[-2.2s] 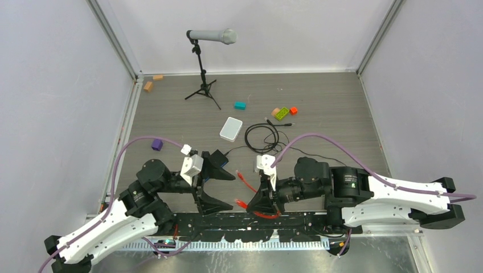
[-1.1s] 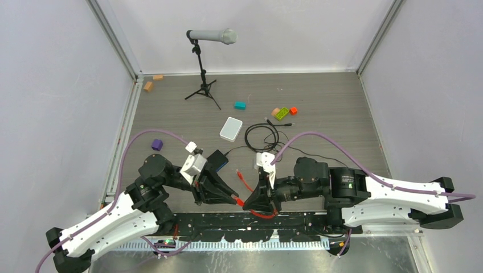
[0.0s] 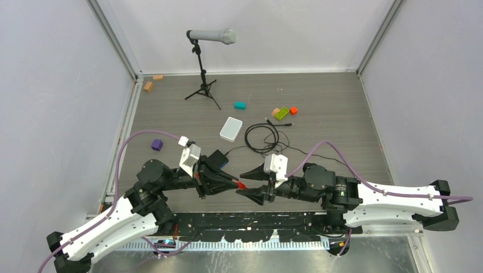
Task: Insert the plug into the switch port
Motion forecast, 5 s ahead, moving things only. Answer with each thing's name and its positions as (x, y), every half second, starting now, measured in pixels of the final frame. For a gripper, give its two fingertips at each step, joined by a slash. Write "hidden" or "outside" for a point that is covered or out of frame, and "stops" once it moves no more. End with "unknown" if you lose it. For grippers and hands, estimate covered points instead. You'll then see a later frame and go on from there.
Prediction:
robot's left gripper: (239, 181)/(239, 183) (238, 181)/(238, 183) (239, 180)/(238, 182) (239, 182)/(239, 184) (241, 184)/(241, 186) (235, 166)/(238, 186) (233, 163)/(238, 181) (239, 175)/(238, 192) (239, 183)/(239, 185) stops
robot's right gripper: (236, 190)/(239, 176) (238, 191)/(241, 177) (240, 189)/(241, 183) (239, 191)/(242, 181) (239, 190)/(239, 187) (243, 180)/(244, 177) (245, 182)/(246, 179) (240, 190)/(240, 187) (237, 191)/(238, 188) (239, 195)/(242, 183) (239, 194)/(241, 181)

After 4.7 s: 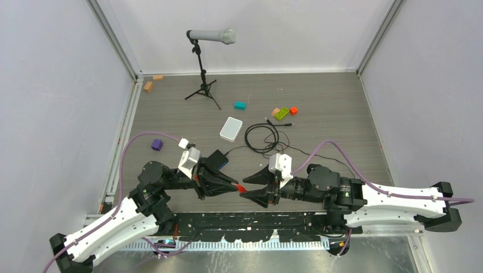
red ethernet cable: (262, 190) (262, 189) (262, 188) (275, 185) (288, 183) (283, 183) (283, 184) (282, 184) (274, 183) stops
robot's left gripper: (239, 183)/(238, 185) (239, 184)/(239, 186) (237, 172)/(237, 190) (208, 153)/(223, 158) (192, 155)/(208, 155) (190, 165)/(206, 161) (197, 170)/(209, 164) (198, 170)/(210, 166) stops
robot's right gripper: (240, 193)/(242, 181) (239, 191)/(240, 183) (242, 183)/(242, 183) (259, 158)/(260, 157) (250, 186)/(250, 185) (237, 190)/(237, 190) (237, 191)/(237, 191) (235, 189)/(235, 189) (221, 183)/(221, 183) (224, 181)/(224, 181) (223, 179)/(223, 179)

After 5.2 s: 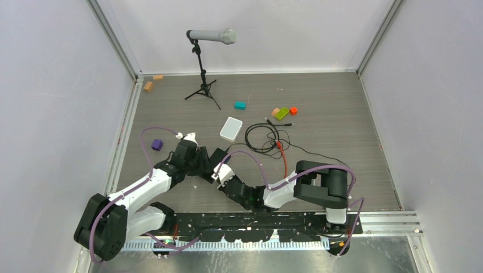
red ethernet cable: (273, 180) (273, 180) (273, 180) (273, 180) (273, 180) (273, 180) (274, 178) (274, 175) (272, 169) (273, 174) (276, 180)
black network switch: (214, 165) (214, 165) (214, 165) (215, 165) (215, 165) (216, 165) (216, 165) (216, 162) (216, 159) (219, 166) (223, 174)
robot's left gripper: (202, 169)/(212, 167) (202, 168)/(212, 166) (202, 168)/(212, 166) (202, 168)/(213, 166) (203, 168)/(213, 166) (204, 168)/(214, 166) (205, 167)/(214, 166) (205, 166)/(213, 165) (206, 162)/(214, 162) (210, 166)/(221, 167) (208, 166)/(226, 166)
robot's right gripper: (223, 179)/(223, 179) (223, 179)/(223, 179) (223, 179)/(223, 179) (223, 179)/(223, 179) (222, 180)/(223, 179) (222, 180)/(222, 179) (223, 177)/(223, 177) (223, 174)/(223, 174) (222, 171)/(222, 171) (226, 178)/(227, 178) (233, 189)/(233, 188)

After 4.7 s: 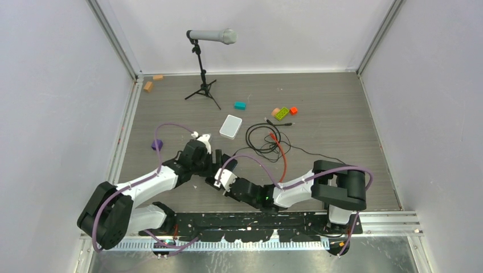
black network switch: (221, 171) (224, 176) (224, 176) (223, 175) (222, 172) (223, 166) (227, 167) (230, 167) (227, 169) stops
robot's left gripper: (210, 169)/(225, 170) (212, 169)/(227, 169) (212, 177)/(226, 177) (211, 178)/(222, 178) (212, 176)/(222, 177) (210, 170)/(222, 171) (216, 169)/(228, 169) (220, 166)/(227, 166) (214, 165)/(229, 165) (199, 152)/(219, 151) (192, 163)/(211, 163)
robot's right gripper: (228, 185)/(228, 184) (233, 189)/(233, 189) (230, 188)/(231, 188) (230, 188)/(230, 187) (229, 184)/(229, 183) (227, 179)/(227, 178) (232, 181)/(232, 181) (233, 179)/(233, 178) (229, 182)/(230, 182) (225, 185)/(232, 179) (271, 148)/(280, 147)

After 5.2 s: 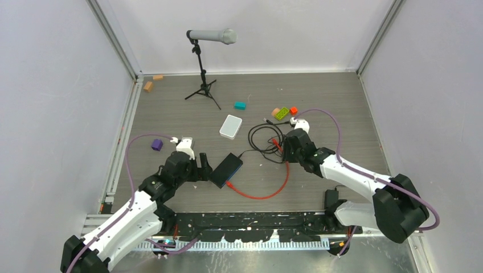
red ethernet cable: (275, 185) (277, 184) (278, 183) (278, 184) (271, 184) (261, 184) (259, 184) (260, 184) (258, 186) (248, 197) (248, 196)
robot's left gripper: (193, 168)/(211, 168) (194, 165)/(212, 166) (195, 165)/(213, 166) (200, 166)/(217, 168) (223, 142)/(236, 147) (250, 137)/(262, 145) (256, 138)/(265, 143) (256, 136)/(260, 138) (258, 142)/(260, 143) (258, 157)/(259, 158) (257, 157)/(258, 158)
robot's right gripper: (283, 154)/(291, 154) (283, 164)/(290, 164) (290, 165)/(290, 165) (294, 171)/(294, 171) (277, 166)/(277, 166) (267, 162)/(267, 162) (266, 164)/(266, 164) (266, 164)/(266, 164) (258, 167)/(267, 161) (251, 166)/(257, 158) (251, 165)/(254, 159)

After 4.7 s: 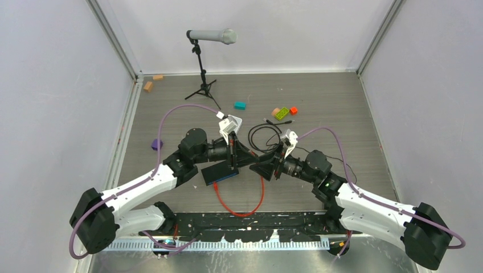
red ethernet cable: (248, 198) (249, 194) (251, 192) (244, 197) (236, 203) (238, 202) (239, 201) (237, 199) stops
robot's left gripper: (258, 157)/(258, 158) (257, 155)/(258, 158) (242, 145)/(248, 153) (231, 148)/(238, 154) (237, 158)/(241, 168) (220, 153)/(227, 165) (204, 149)/(215, 161) (219, 152)/(225, 171) (223, 161)/(224, 188) (231, 177)/(229, 189) (231, 177)/(228, 189)
robot's right gripper: (250, 167)/(254, 160) (252, 162)/(252, 162) (260, 156)/(260, 156) (245, 168)/(245, 168) (228, 188)/(228, 188) (231, 187)/(231, 187) (238, 176)/(239, 176) (233, 175)/(233, 175) (228, 181)/(228, 181) (228, 187)/(228, 187) (229, 188)/(229, 187)

